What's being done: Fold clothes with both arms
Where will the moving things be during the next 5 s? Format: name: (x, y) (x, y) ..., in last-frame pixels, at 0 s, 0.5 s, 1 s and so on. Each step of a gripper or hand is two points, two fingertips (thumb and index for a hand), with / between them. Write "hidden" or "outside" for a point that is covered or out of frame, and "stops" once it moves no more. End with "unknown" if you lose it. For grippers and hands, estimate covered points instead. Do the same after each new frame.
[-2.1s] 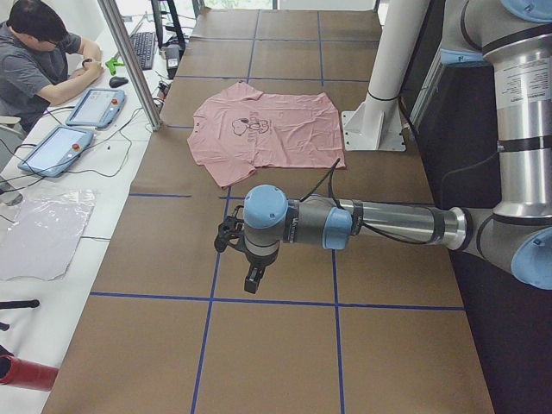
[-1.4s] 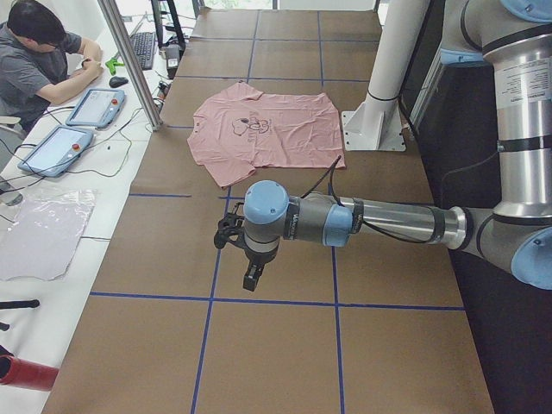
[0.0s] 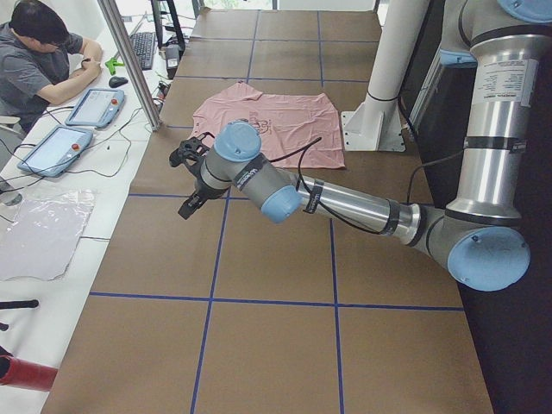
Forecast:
robot's left gripper: (187, 214)/(209, 193) (191, 213)/(213, 195) (189, 212)/(211, 194) (189, 212)/(211, 194) (189, 212)/(212, 194) (190, 212)/(212, 195) (190, 212)/(212, 195) (189, 212)/(212, 195) (189, 213)/(211, 195) (191, 213)/(212, 196) (200, 199)/(213, 181)
robot's right gripper: (245, 3)/outside (239, 26)/(238, 19) (235, 58)/(236, 51) (237, 83)/(239, 76) (238, 87)/(240, 81) (239, 87)/(240, 81) (237, 84)/(238, 84) (232, 85)/(233, 85) (235, 100)/(235, 100) (231, 105)/(234, 99) (224, 86)/(224, 75)

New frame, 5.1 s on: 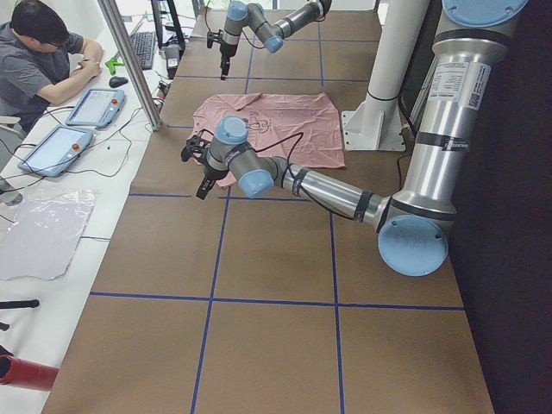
hand on the left: (79, 67)/(73, 75) (79, 68)/(73, 75) (79, 68)/(73, 75) (76, 60)/(71, 61) (70, 48)/(66, 39) (68, 44)/(67, 33) (75, 45)/(72, 34) (75, 46)/(68, 38) (75, 47)/(66, 39) (75, 46)/(67, 38) (74, 42)/(66, 32)
robot's left gripper: (202, 197)/(214, 179) (213, 184)/(218, 169) (219, 186)/(222, 175) (220, 189)/(222, 180) (221, 190)/(223, 182) (222, 178)/(222, 178) (229, 153)/(229, 153) (234, 143)/(234, 142) (236, 141)/(237, 131) (262, 130)/(263, 115) (299, 132)/(300, 115)
robot's right gripper: (224, 82)/(223, 71) (229, 47)/(225, 39) (231, 43)/(227, 35) (231, 43)/(227, 35) (232, 43)/(228, 35) (232, 43)/(228, 35) (232, 43)/(228, 35) (232, 42)/(228, 34) (234, 41)/(231, 34) (256, 57)/(255, 51) (296, 80)/(295, 73)

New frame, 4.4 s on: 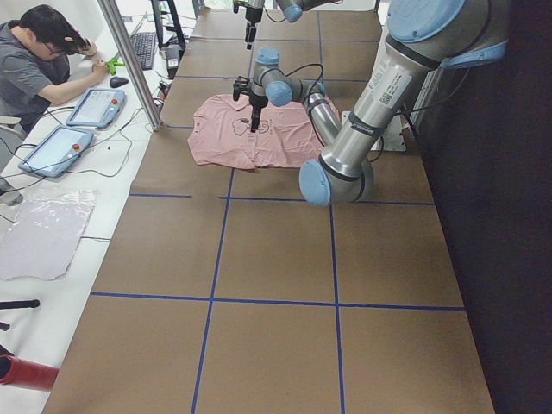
hand on the left: (76, 47)/(67, 39) (74, 43)/(66, 33) (72, 38)/(64, 28) (71, 34)/(63, 22) (71, 34)/(63, 23) (71, 34)/(64, 23) (72, 34)/(64, 23) (71, 31)/(62, 20) (71, 30)/(62, 19) stops
robot's left gripper: (253, 132)/(254, 117) (290, 130)/(292, 113) (321, 147)/(319, 131) (336, 164)/(334, 152) (340, 170)/(337, 159) (341, 168)/(340, 162) (342, 165)/(341, 164) (341, 163)/(341, 163) (339, 163)/(339, 163) (335, 163)/(335, 163) (334, 164)/(334, 163)
robot's right gripper: (249, 52)/(247, 45) (286, 77)/(285, 70) (316, 83)/(314, 76) (318, 83)/(317, 75) (318, 83)/(317, 75) (318, 83)/(317, 75) (318, 83)/(316, 75) (318, 86)/(318, 79) (320, 92)/(321, 86) (321, 95)/(322, 89) (323, 97)/(324, 92)

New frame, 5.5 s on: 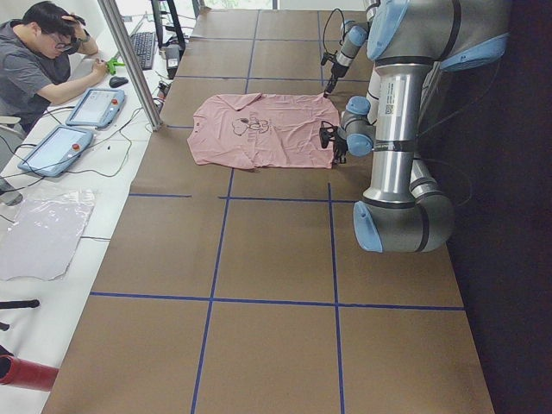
pink printed T-shirt: (265, 131) (264, 130) (264, 130) (264, 130) (266, 130) (262, 132) (255, 134) (250, 135) stops
hand on the left: (72, 27)/(63, 17) (72, 28)/(63, 18) (72, 29)/(63, 19) (72, 30)/(63, 19) (72, 31)/(64, 21) (72, 28)/(73, 18) (72, 33)/(76, 22) (73, 46)/(71, 37) (73, 51)/(69, 43) stops
robot's left gripper: (334, 164)/(334, 163) (334, 164)/(333, 164) (332, 163)/(332, 162) (331, 143)/(331, 143) (339, 115)/(339, 115) (305, 112)/(305, 111) (257, 121)/(257, 120) (228, 133)/(228, 132) (215, 149)/(215, 149) (210, 159)/(210, 159) (216, 155)/(218, 147)
robot's right gripper: (325, 98)/(326, 94) (326, 98)/(326, 96) (326, 96)/(326, 95) (327, 84)/(327, 84) (334, 67)/(334, 67) (318, 67)/(318, 67) (284, 74)/(284, 74) (255, 74)/(255, 74) (240, 86)/(240, 86) (238, 92)/(238, 92) (237, 92)/(239, 85)

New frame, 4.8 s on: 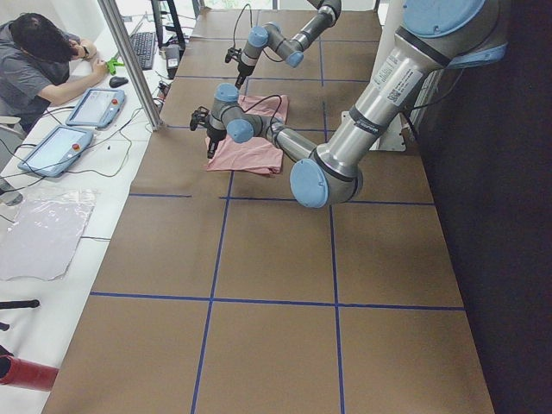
pink printed T-shirt: (248, 135) (248, 135) (248, 135) (248, 135) (248, 135) (246, 136) (238, 143) (230, 150) (222, 154) (215, 158) (212, 159)
robot's left gripper: (211, 158)/(212, 156) (235, 155)/(241, 140) (269, 165)/(271, 150) (277, 173)/(279, 159) (279, 172)/(280, 164) (277, 166)/(278, 166) (249, 177)/(249, 177) (194, 186)/(194, 185) (165, 183)/(166, 183) (163, 185)/(173, 172) (168, 183)/(180, 167)
robot's right gripper: (237, 93)/(239, 90) (238, 87)/(240, 77) (239, 85)/(240, 75) (238, 84)/(240, 74) (239, 84)/(241, 74) (239, 84)/(241, 74) (239, 84)/(241, 74) (239, 84)/(240, 74) (239, 84)/(241, 75) (244, 102)/(248, 93) (247, 125)/(252, 117)

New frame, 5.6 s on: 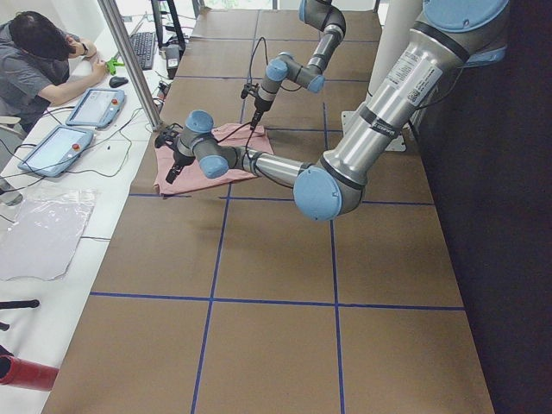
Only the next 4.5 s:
pink printed T-shirt: (212, 159) (212, 159) (214, 158) (230, 150) (246, 142) (256, 137) stops
robot's left gripper: (170, 182)/(182, 167) (171, 183)/(182, 168) (171, 183)/(182, 168) (172, 179)/(183, 163) (188, 166)/(197, 149) (250, 146)/(254, 128) (303, 146)/(300, 132) (312, 155)/(309, 146) (312, 158)/(309, 149) (312, 161)/(310, 152)
robot's right gripper: (253, 131)/(256, 124) (254, 131)/(257, 126) (255, 129)/(255, 129) (262, 118)/(262, 118) (290, 109)/(290, 109) (301, 112)/(301, 112) stops

